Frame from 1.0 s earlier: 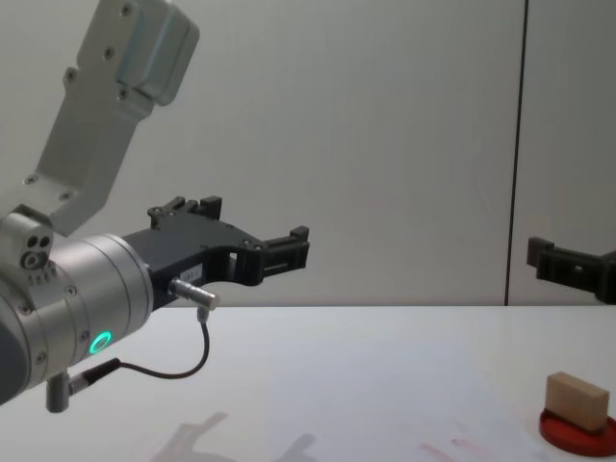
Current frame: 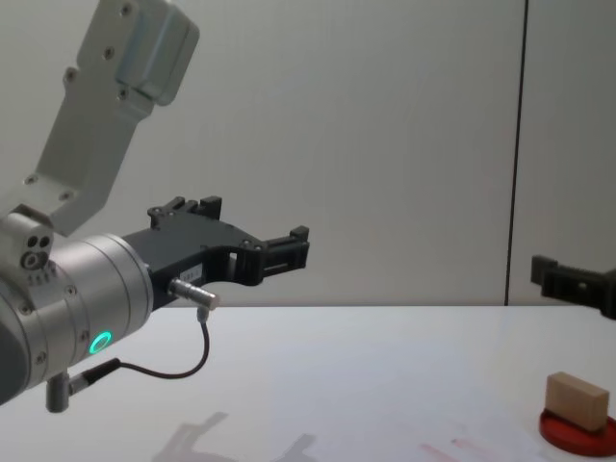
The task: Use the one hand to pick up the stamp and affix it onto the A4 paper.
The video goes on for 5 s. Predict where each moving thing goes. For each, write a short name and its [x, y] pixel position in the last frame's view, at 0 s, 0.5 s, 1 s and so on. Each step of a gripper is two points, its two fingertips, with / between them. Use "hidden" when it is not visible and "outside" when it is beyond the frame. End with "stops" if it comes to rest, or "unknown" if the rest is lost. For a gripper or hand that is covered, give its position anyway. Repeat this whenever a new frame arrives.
wooden block stamp: [577, 402] [577, 402] [577, 402] [577, 402] [575, 397] [553, 376] [503, 347] [479, 374] [455, 400] [443, 410] [446, 410]
right gripper: [537, 269]/[614, 245] [543, 325]/[614, 300] [548, 370]/[614, 346] [558, 393]/[610, 375] [570, 396]/[599, 383] [554, 375]/[576, 365] [505, 346]/[526, 336] [480, 372]/[501, 362] [455, 397]/[476, 387] [442, 407]/[463, 398] [445, 406]/[466, 397]

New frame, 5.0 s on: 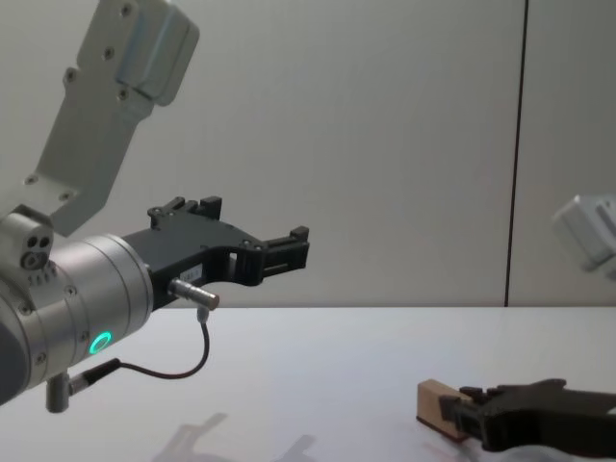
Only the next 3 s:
wooden block stamp: [446, 410] [474, 335] [523, 331] [553, 366] [563, 379] [573, 391] [580, 401]
right gripper: [445, 406]/[466, 397] [475, 333]/[496, 324] [525, 328]/[546, 319] [553, 364]/[576, 353] [555, 375]/[590, 359] [557, 387]/[604, 365] [559, 396]/[614, 371]

